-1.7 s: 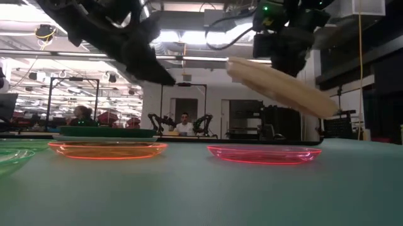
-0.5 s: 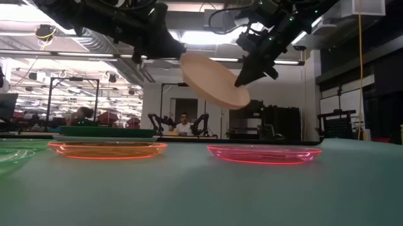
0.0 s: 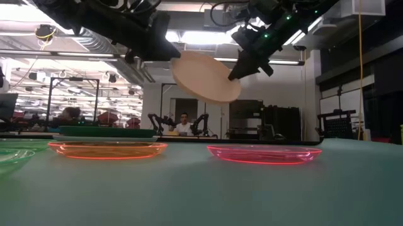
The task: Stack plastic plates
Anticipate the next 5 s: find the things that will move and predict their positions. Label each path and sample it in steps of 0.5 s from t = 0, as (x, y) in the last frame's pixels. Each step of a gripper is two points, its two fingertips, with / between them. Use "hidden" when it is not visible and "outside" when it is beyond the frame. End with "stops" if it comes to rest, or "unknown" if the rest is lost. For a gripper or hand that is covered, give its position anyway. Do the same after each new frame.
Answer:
beige plate: (206, 77) (202, 77) (197, 77) (196, 77) (195, 77) (193, 76) (189, 75) (175, 71) (156, 73) (134, 93) (122, 103)
robot's left gripper: (175, 58)/(179, 55) (171, 62)/(175, 60) (171, 62)/(171, 62) (170, 63)/(171, 62) (170, 63)/(170, 63) (167, 64)/(168, 64) (166, 66)/(166, 66) (154, 61)/(154, 61) (135, 62)/(136, 62) (114, 82)/(114, 82) (101, 91)/(101, 91)
robot's right gripper: (230, 78)/(230, 78) (227, 75)/(227, 75) (226, 73)/(226, 73) (223, 71)/(225, 73) (223, 71)/(227, 75) (229, 67)/(232, 71) (242, 68)/(246, 71) stops

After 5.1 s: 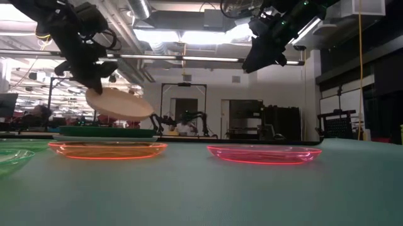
beige plate: (120, 105) (117, 120) hidden hidden hidden hidden hidden hidden hidden hidden hidden
robot's left gripper: (99, 92)/(100, 92) (98, 108)/(99, 108) (95, 117)/(95, 117) (93, 117)/(95, 118) (92, 116)/(97, 118) (99, 114)/(104, 115) (133, 100)/(137, 98) (144, 93)/(147, 91) (147, 87)/(149, 83) stops
robot's right gripper: (243, 68)/(246, 71) (243, 68)/(246, 71) (243, 68)/(246, 71) (243, 68)/(246, 71) (243, 68)/(246, 71) (243, 68)/(246, 71) (242, 67)/(245, 70) (236, 72)/(238, 76) (245, 107)/(246, 110) (256, 138)/(255, 139) (257, 143)/(257, 143)

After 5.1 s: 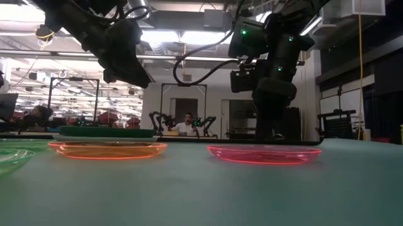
translucent pink plate: (264, 154) (264, 154) (264, 154) (267, 153) (260, 150) (238, 143) (213, 133) (207, 131) (205, 131) (201, 129) (200, 129)
robot's left gripper: (147, 86)/(149, 82) (147, 86)/(149, 82) (147, 86)/(149, 82) (147, 86)/(149, 82) (147, 86)/(149, 82) (147, 86)/(149, 82) (167, 76)/(170, 70) (180, 95)/(183, 91) (182, 107)/(185, 103) stops
robot's right gripper: (257, 143)/(257, 143) (263, 149)/(262, 149) (266, 151)/(265, 151) (266, 151)/(265, 151) (262, 150)/(262, 150) (240, 133)/(240, 133) (221, 115)/(221, 115) (217, 113)/(217, 113) (217, 112)/(217, 112) (212, 109)/(212, 109) (212, 109)/(212, 109)

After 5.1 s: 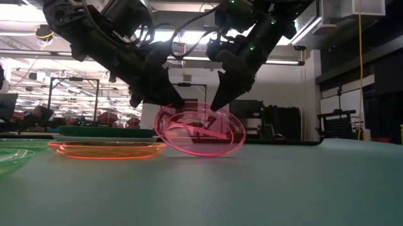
translucent pink plate: (200, 129) (199, 125) (199, 121) (198, 118) (196, 108) (169, 100) (146, 98) (123, 115) (117, 120) (115, 125) (115, 127)
robot's left gripper: (182, 106)/(183, 105) (183, 106)/(183, 106) (183, 106)/(183, 106) (183, 107)/(183, 107) (181, 102)/(181, 101) (156, 90)/(156, 90) (132, 89)/(132, 89) (106, 105)/(106, 105) (105, 110)/(105, 110) (102, 121)/(102, 121) (101, 123)/(101, 123)
robot's right gripper: (212, 109)/(212, 109) (212, 109)/(212, 109) (211, 109)/(213, 109) (209, 99)/(211, 100) (222, 86)/(224, 87) stops

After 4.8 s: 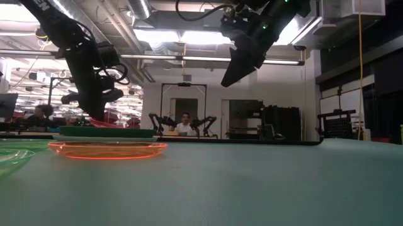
robot's left gripper: (101, 123)/(101, 123) (101, 123)/(101, 123) (100, 123)/(102, 123) (99, 123)/(104, 123) (107, 123)/(112, 122) (120, 119)/(124, 118) (143, 110)/(145, 108) (142, 104)/(143, 101) (128, 106)/(128, 104) (114, 122)/(115, 122) (103, 149)/(103, 151)

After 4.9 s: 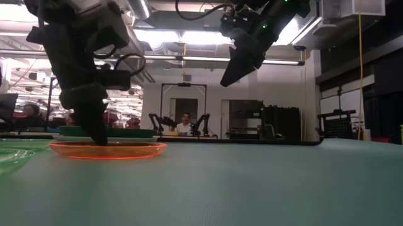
translucent orange plate: (108, 150) (107, 137) (105, 130) (102, 127) (94, 141) (99, 147) (115, 138) (135, 122) (154, 104) (152, 107) (133, 117)
robot's left gripper: (105, 146)/(105, 147) (102, 152)/(102, 153) (102, 151)/(102, 151) (101, 151)/(101, 151) (101, 148)/(101, 148) (104, 136)/(104, 136) (114, 126)/(114, 126) (129, 107)/(129, 107) (137, 96)/(137, 96) (131, 99)/(131, 99) (113, 106)/(113, 106)

